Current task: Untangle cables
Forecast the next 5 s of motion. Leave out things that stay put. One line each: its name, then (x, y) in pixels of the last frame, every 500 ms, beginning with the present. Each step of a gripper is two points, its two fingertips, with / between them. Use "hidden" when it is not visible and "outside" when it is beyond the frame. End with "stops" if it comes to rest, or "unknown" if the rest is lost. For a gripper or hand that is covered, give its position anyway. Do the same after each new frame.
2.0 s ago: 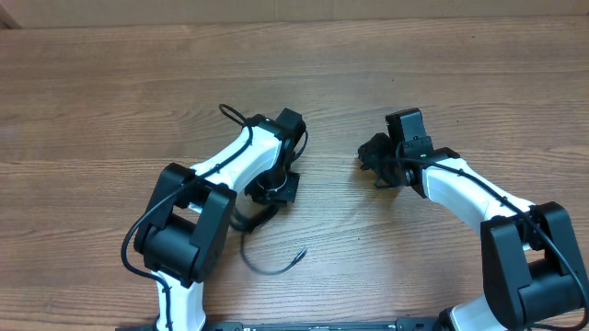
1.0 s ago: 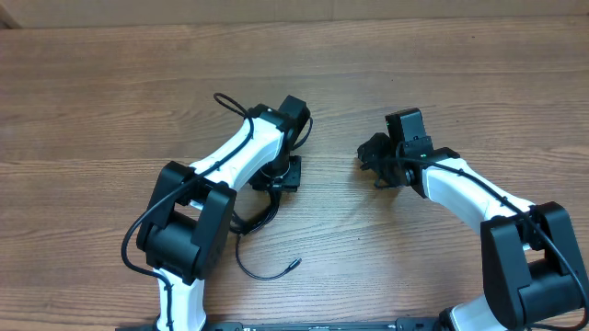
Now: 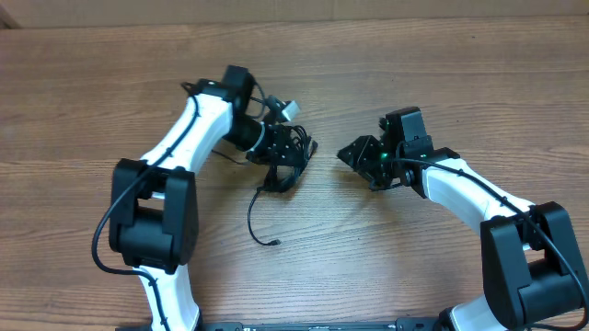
black cable: (283, 171) (253, 169) (240, 171) (263, 178) (266, 178) (266, 178) (266, 178) (269, 177) (270, 178) (271, 182) (274, 189)
black cable with silver plug: (288, 160) (257, 157) (246, 158) (268, 167) (271, 167) (271, 167) (272, 167) (274, 166) (275, 167) (277, 170) (279, 174)
black cable: (288, 160) (257, 157) (246, 158) (268, 167) (271, 167) (271, 167) (272, 167) (274, 166) (275, 167) (277, 170) (279, 174)
robot's left gripper: (303, 162)/(303, 162) (271, 157)/(271, 157) (252, 161)/(273, 158) (278, 157)/(285, 159) (265, 158)/(276, 161) (280, 169)/(293, 175) (280, 171)/(284, 173) (284, 168)/(284, 168) (287, 183)/(287, 183) (302, 198)/(305, 200) (291, 206)/(309, 220)
robot's right gripper: (338, 156)/(352, 166) (325, 158)/(339, 166) (318, 163)/(333, 172) (325, 163)/(342, 171) (326, 163)/(343, 172) (327, 163)/(344, 172) (327, 163)/(344, 172) (327, 163)/(345, 172) (328, 163)/(345, 172) (329, 162)/(346, 171) (335, 161)/(353, 170)

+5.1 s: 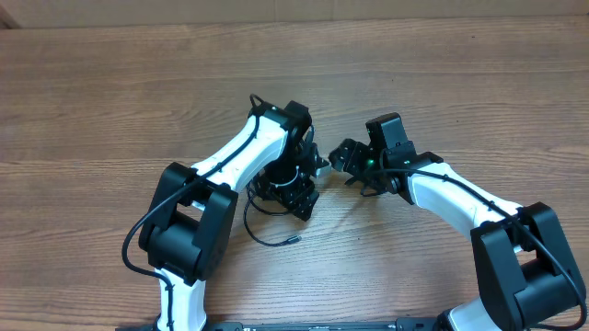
robot's left gripper: (289, 205)/(308, 220) (296, 164)/(304, 168) (289, 165)/(299, 168) (291, 164)/(302, 166) (293, 167)/(300, 168) (291, 172)/(292, 172) (277, 166)/(293, 171) (291, 178)/(300, 181) (298, 182)/(298, 182) (296, 172)/(296, 172) (296, 172)/(296, 172)
robot's right gripper: (332, 158)/(358, 171) (334, 154)/(367, 172) (335, 154)/(367, 172) (335, 154)/(367, 172) (335, 154)/(367, 172) (335, 154)/(367, 172) (331, 154)/(363, 172) (335, 166)/(343, 170) (320, 164)/(342, 175) (310, 164)/(331, 174) (303, 168)/(325, 175)

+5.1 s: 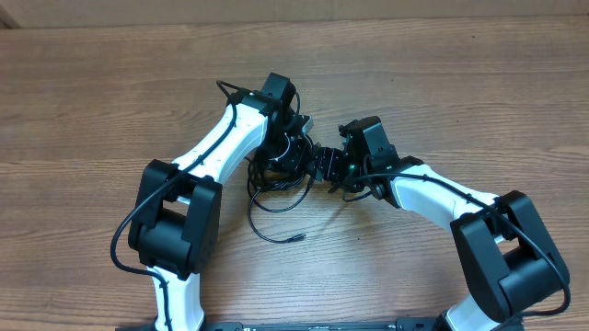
black cable: (279, 181) (288, 181) (290, 185) (288, 192) (286, 199) (286, 199) (289, 194) (291, 193) (291, 196) stops
black cable with silver plug: (283, 165) (292, 165) (295, 170) (295, 177) (295, 184) stops
black cable: (283, 165) (292, 165) (295, 170) (295, 177) (295, 184) stops
robot's left gripper: (299, 173)/(300, 173) (308, 172)/(308, 172) (308, 187)/(308, 187) (300, 197)/(301, 197) (313, 208)/(313, 209) (313, 210)/(313, 210) (309, 219)/(313, 226) (300, 198)/(320, 222) (304, 171)/(329, 193) (311, 188)/(326, 194) (314, 176)/(321, 178)
robot's right gripper: (304, 167)/(325, 175) (313, 167)/(335, 176) (322, 156)/(346, 169) (327, 153)/(352, 167) (330, 170)/(342, 177) (329, 175)/(329, 175) (334, 158)/(334, 158) (328, 152)/(347, 161) (357, 148)/(376, 166) stops

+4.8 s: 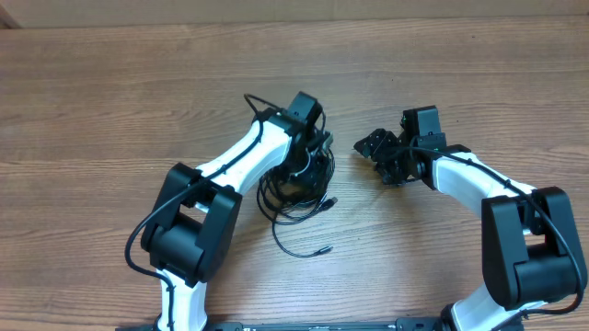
black cable: (291, 198) (291, 198) (294, 192) (301, 178) (310, 169) (319, 163) (353, 166) (385, 169) (403, 167) (391, 166) (391, 166)
black cable with silver plug: (295, 185) (295, 185) (298, 179) (303, 163) (310, 154) (321, 147) (337, 151) (354, 156) (372, 160) (365, 159) (363, 157)
black cable: (295, 185) (295, 185) (298, 179) (303, 163) (310, 154) (321, 147) (352, 152) (380, 156) (393, 154) (383, 154) (382, 154)
robot's left gripper: (304, 182)/(325, 188) (322, 182)/(330, 185) (317, 182)/(330, 186) (325, 170)/(325, 170) (316, 144)/(316, 144) (331, 130)/(331, 130) (297, 127)/(297, 127) (212, 121)/(212, 121) (252, 135)/(275, 132) (304, 150)/(332, 167) (305, 170)/(307, 171)
robot's right gripper: (357, 148)/(376, 166) (357, 148)/(376, 166) (357, 148)/(376, 166) (351, 151)/(370, 168) (328, 151)/(339, 159) (299, 150)/(311, 159) (355, 155)/(355, 155) (426, 186)/(426, 186) (423, 168)/(423, 168) (412, 167)/(414, 169) (412, 168)/(415, 170)

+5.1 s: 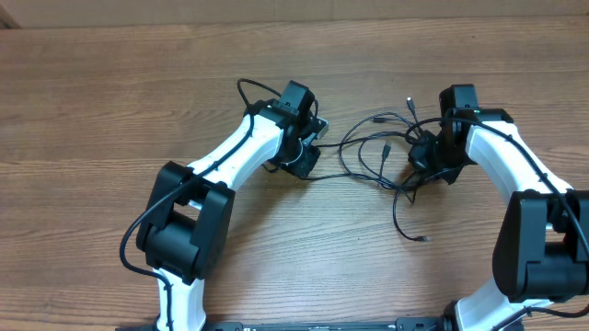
black cable: (391, 166) (350, 166) (309, 166) (304, 166) (304, 166) (304, 167) (304, 167) (300, 164) (294, 163) (288, 163) (288, 164)
black cable with silver plug: (363, 157) (298, 155) (234, 153) (249, 147) (257, 151) (265, 154) (272, 153) (270, 150) (264, 148) (258, 145) (257, 144)
black cable: (382, 154) (336, 157) (291, 160) (287, 164) (288, 164) (288, 164) (288, 164) (286, 156) (283, 151) (279, 147) (281, 146)
robot's left gripper: (302, 167)/(303, 167) (202, 156)/(202, 156) (161, 169)/(161, 169) (210, 160)/(228, 153) (212, 138)/(247, 129) (248, 154)/(266, 151) (281, 178)/(281, 178) (284, 152)/(285, 152) (273, 116)/(273, 116) (275, 119)/(275, 119) (280, 126)/(280, 126)
robot's right gripper: (415, 169)/(418, 171) (422, 171)/(425, 172) (423, 174)/(427, 177) (395, 159)/(410, 170) (365, 157)/(382, 167) (354, 162)/(367, 169) (355, 165)/(358, 167) (345, 160)/(368, 172) (340, 157)/(373, 174) (308, 149)/(338, 156) (302, 158)/(327, 159)

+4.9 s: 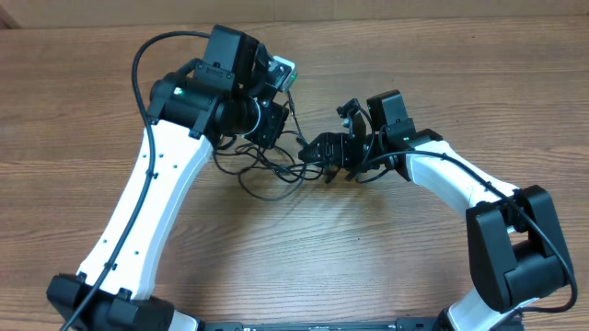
black cable: (286, 165) (296, 162) (302, 169) (301, 168) (297, 175) (291, 195) stops
black cable with silver plug: (256, 146) (260, 137) (262, 131) (264, 137) (260, 149) (257, 170) stops
black cable: (279, 147) (288, 139) (282, 124) (271, 118) (260, 136) (272, 172) (291, 179) (286, 187) (282, 194) stops
robot's left gripper: (278, 123)/(278, 123) (304, 124)/(304, 124) (246, 57)/(247, 57) (193, 50)/(193, 50) (207, 82)/(207, 82) (264, 112)/(264, 112) (259, 131)/(276, 131) (243, 136)/(285, 138) (206, 127)/(251, 123) (199, 127)/(243, 120) (199, 127)/(243, 120)
robot's right gripper: (302, 157)/(328, 159) (302, 158)/(333, 161) (318, 155)/(353, 163) (324, 153)/(360, 165) (307, 158)/(341, 164) (314, 152)/(350, 157) (328, 159)/(365, 172) (329, 162)/(367, 176) (335, 163)/(359, 172) (326, 148)/(336, 152) (292, 165)/(305, 171)

